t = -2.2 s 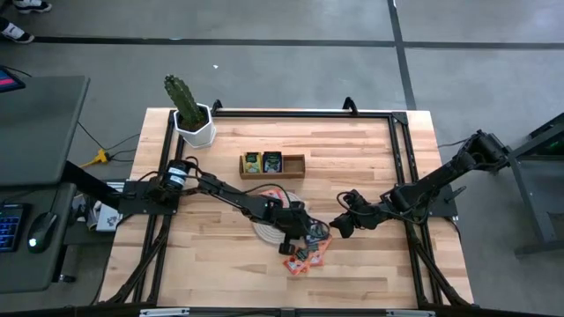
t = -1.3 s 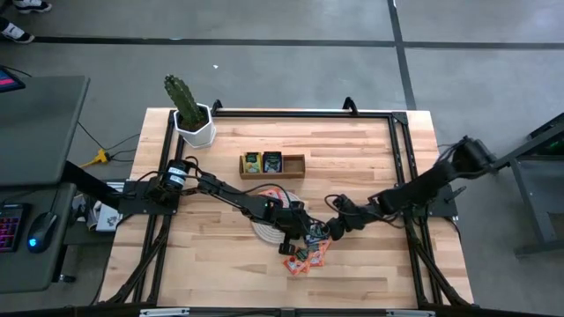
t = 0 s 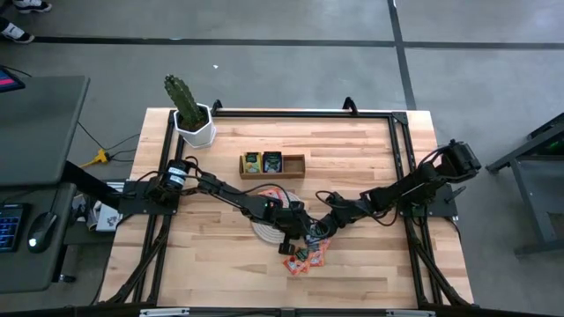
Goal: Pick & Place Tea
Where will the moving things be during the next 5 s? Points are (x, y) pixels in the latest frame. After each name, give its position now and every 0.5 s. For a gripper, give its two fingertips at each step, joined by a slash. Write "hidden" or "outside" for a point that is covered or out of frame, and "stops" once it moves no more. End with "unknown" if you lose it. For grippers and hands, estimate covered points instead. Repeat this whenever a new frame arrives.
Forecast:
dark blue tea packet: (316, 232) (316, 236) (316, 219) (317, 201) (318, 184) (300, 173) (288, 170) (278, 165) stops
robot's left gripper: (305, 235)/(305, 235) (310, 231)/(310, 231) (304, 209)/(304, 209) (288, 174)/(288, 174) (283, 162)/(283, 162) (286, 153)/(282, 167) (286, 152)/(283, 167) (285, 153)/(283, 167) (284, 157)/(283, 165) (283, 158)/(283, 158) (277, 162)/(277, 162)
robot's right gripper: (318, 226)/(319, 226) (317, 226)/(317, 226) (328, 218)/(328, 218) (341, 195)/(341, 195) (323, 179)/(323, 179) (305, 170)/(305, 170) (296, 166)/(296, 166) (286, 161)/(286, 161) (284, 160)/(284, 160) (284, 158)/(284, 158) (298, 134)/(298, 134)

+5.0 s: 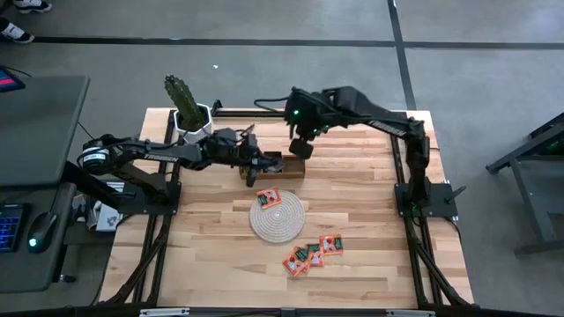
robot's left gripper: (277, 162)/(277, 162) (267, 156)/(267, 156) (274, 156)/(274, 156) (272, 157)/(272, 157) (278, 157)/(280, 160) (279, 148)/(281, 154) (270, 145)/(270, 149) (258, 157)/(258, 161) (243, 170)/(244, 174) (239, 177)/(240, 182) (239, 179)/(240, 184)
robot's right gripper: (298, 134)/(298, 134) (315, 132)/(315, 132) (317, 144)/(317, 144) (326, 156)/(326, 156) (328, 158)/(328, 158) (326, 160)/(326, 160) (294, 181)/(294, 181) (281, 175)/(281, 173) (282, 161)/(284, 151) (282, 166)/(283, 158) (281, 166)/(282, 159)

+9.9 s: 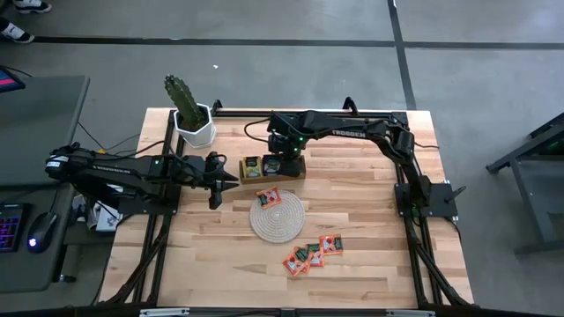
robot's left gripper: (238, 180)/(239, 184) (238, 180)/(239, 185) (238, 180)/(239, 185) (238, 181)/(239, 185) (238, 181)/(239, 185) (245, 188)/(245, 193) (245, 191)/(245, 196) (246, 193)/(246, 197) (248, 195)/(250, 198) (253, 196)/(255, 200) (253, 198)/(254, 201)
robot's right gripper: (282, 163)/(282, 163) (284, 163)/(284, 163) (284, 163)/(284, 163) (284, 166)/(284, 162) (286, 165)/(287, 157) (278, 184)/(278, 179) (278, 200)/(278, 200) stops

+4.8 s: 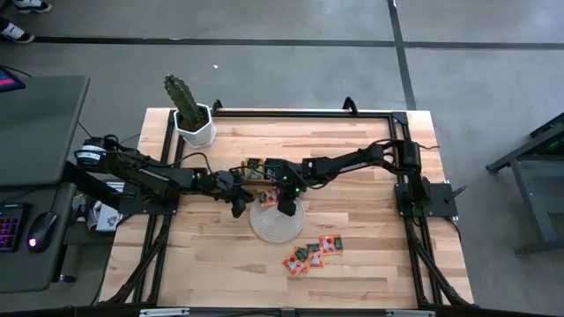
orange tea packet: (271, 197) (272, 196) (272, 195) (272, 195) (271, 194) (271, 193) (272, 193) (274, 197) (277, 202) (279, 168) (280, 167)
robot's left gripper: (253, 197)/(254, 200) (257, 197)/(258, 200) (258, 193)/(262, 198) (256, 195)/(262, 199) (266, 193)/(272, 198) (267, 197)/(267, 197) (267, 197)/(267, 197) (275, 203)/(275, 203) (269, 200)/(269, 200) (271, 167)/(271, 167) (272, 166)/(272, 166)
robot's right gripper: (280, 200)/(280, 200) (280, 198)/(280, 198) (280, 198)/(280, 198) (280, 197)/(280, 197) (280, 197)/(280, 197) (280, 197)/(280, 197) (281, 184)/(281, 184) (304, 155)/(304, 155) (315, 167)/(315, 167) (298, 167)/(299, 164) (277, 174)/(278, 162)

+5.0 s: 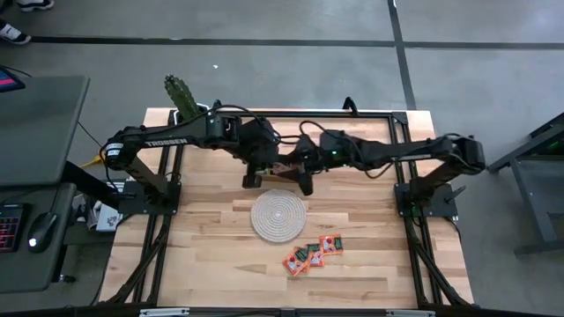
orange tea packet: (280, 167) (279, 167) (279, 167) (281, 165) (288, 164) (294, 163) (298, 162) (301, 162) stops
robot's left gripper: (272, 166)/(272, 166) (270, 166)/(270, 166) (269, 166)/(269, 166) (266, 163)/(266, 164) (259, 146)/(259, 156) (256, 144)/(257, 155) (259, 160)/(261, 170) stops
robot's right gripper: (277, 174)/(278, 162) (271, 173)/(272, 163) (271, 168)/(271, 166) (273, 164)/(273, 163) (286, 158)/(286, 158) (297, 155)/(297, 155) (305, 152)/(305, 152) (302, 154)/(302, 154) (301, 156)/(301, 156) (301, 158)/(302, 158) (301, 156)/(306, 152)

